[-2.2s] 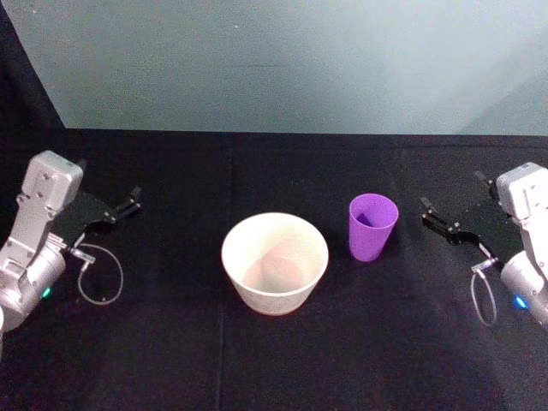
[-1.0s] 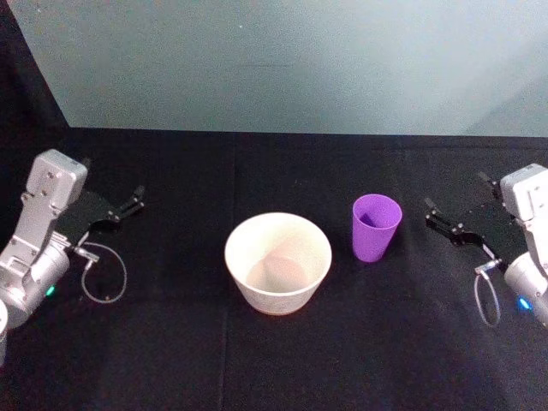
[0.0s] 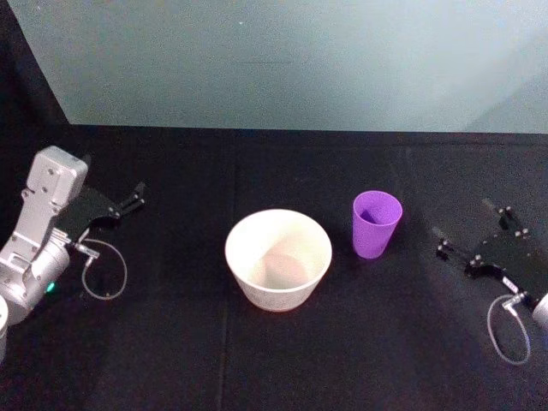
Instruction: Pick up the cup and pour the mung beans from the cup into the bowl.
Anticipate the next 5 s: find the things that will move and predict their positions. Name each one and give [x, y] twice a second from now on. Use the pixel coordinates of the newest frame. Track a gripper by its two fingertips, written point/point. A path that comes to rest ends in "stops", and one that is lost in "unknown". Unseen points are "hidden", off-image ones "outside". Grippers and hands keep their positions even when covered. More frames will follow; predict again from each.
purple plastic cup: [376, 223] [374, 224] [373, 225] [372, 226] [372, 226] [372, 226] [372, 226] [372, 224] [372, 222] [375, 218] [382, 207]
robot's right gripper: [432, 232]/[478, 204] [396, 252]/[435, 222] [370, 247]/[408, 219] [358, 232]/[397, 206] [349, 226]/[388, 201] [347, 225]/[386, 199] [346, 221]/[385, 196] [344, 220]/[383, 196] [345, 219]/[381, 197] [348, 217]/[378, 198] [356, 203]/[386, 183]

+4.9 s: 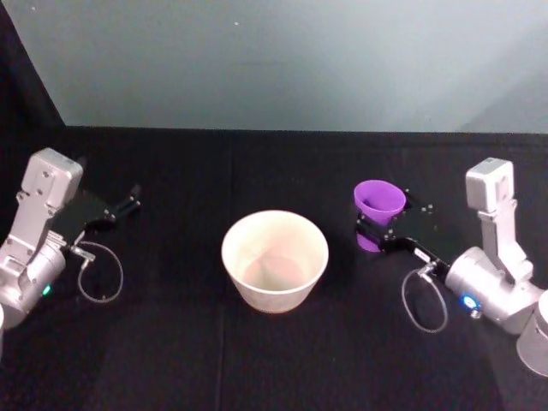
purple plastic cup: [378, 215] [401, 176] [421, 143] [429, 133] stops
robot's right gripper: [353, 209]/[383, 190] [368, 170]/[400, 148] [391, 128]/[426, 105] [396, 122]/[432, 98] stops

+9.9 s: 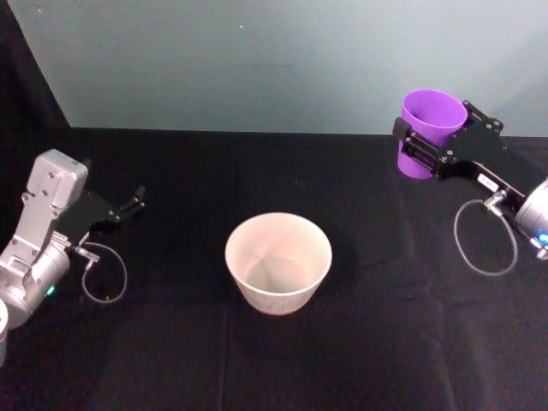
purple plastic cup: [429, 133] [427, 133] [420, 131] [398, 128] [375, 126] [354, 129] [337, 156] [332, 168] [329, 175] [326, 183] [324, 188]
green mung beans: hidden hidden hidden hidden hidden hidden [344, 169] [337, 176] [329, 186] [320, 197] [312, 207]
robot's right gripper: [396, 121]/[431, 98] [396, 121]/[431, 98] [396, 121]/[431, 98] [396, 120]/[432, 96] [360, 110]/[394, 84] [323, 138]/[353, 105] [316, 174]/[335, 134] [317, 184]/[324, 144] [314, 192]/[315, 154] [306, 201]/[302, 165] [305, 212]/[297, 179]

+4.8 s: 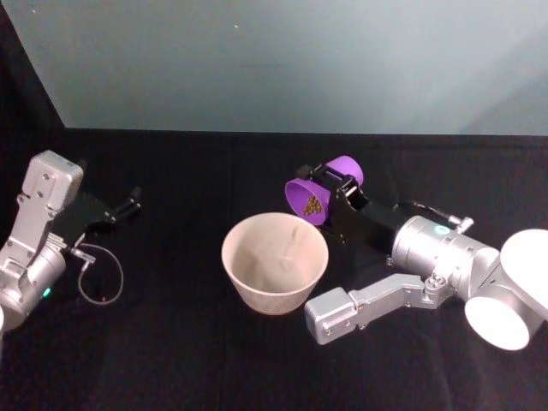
purple plastic cup: [324, 188] [325, 188] [327, 187] [327, 183] [326, 181] [331, 175] [347, 159] [362, 153] [367, 152] [368, 161] [370, 185]
green mung beans: [314, 205] [308, 211] [295, 236] [283, 257] [277, 270] [276, 273] [275, 273] [273, 273] stops
robot's right gripper: [305, 209]/[299, 175] [306, 211]/[297, 180] [307, 209]/[297, 179] [306, 205]/[294, 179] [307, 199]/[289, 180] [310, 195]/[292, 176] [331, 171]/[338, 134] [338, 158]/[368, 126] [344, 148]/[375, 125] [343, 150]/[373, 126] [347, 182]/[373, 159]

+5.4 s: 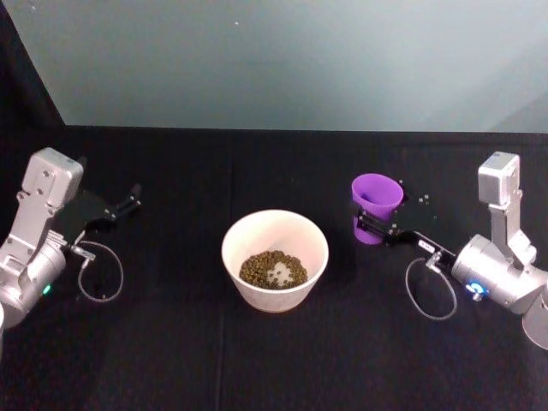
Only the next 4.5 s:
purple plastic cup: [375, 207] [371, 220] [371, 224] [372, 224] [373, 224] [374, 222] [375, 221] [376, 222] stops
robot's right gripper: [352, 205]/[377, 182] [349, 217]/[374, 193] [348, 220]/[372, 196] [344, 225]/[377, 193] [345, 221]/[378, 189] [359, 196]/[395, 165] [387, 168]/[431, 147] [410, 158]/[458, 144] [412, 162]/[460, 149] [412, 161]/[460, 148]

